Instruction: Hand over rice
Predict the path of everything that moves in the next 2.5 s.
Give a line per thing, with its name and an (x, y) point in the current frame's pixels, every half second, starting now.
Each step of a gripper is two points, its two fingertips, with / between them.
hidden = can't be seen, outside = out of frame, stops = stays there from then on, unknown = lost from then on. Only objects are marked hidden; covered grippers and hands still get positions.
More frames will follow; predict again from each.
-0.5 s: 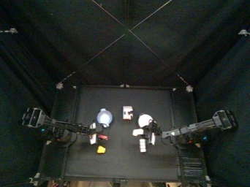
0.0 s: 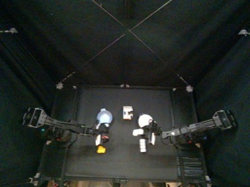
white rice packet: (138, 132) (138, 132) (134, 134) (133, 136) stops
robot's left gripper: (110, 134)/(110, 143) (120, 134)/(119, 142) (127, 131)/(126, 140) (129, 132)/(128, 142) (132, 133)/(130, 142) (131, 133)/(130, 141)
robot's right gripper: (139, 136)/(140, 129) (139, 136)/(140, 129) (135, 138)/(136, 131) (134, 140)/(134, 132) stops

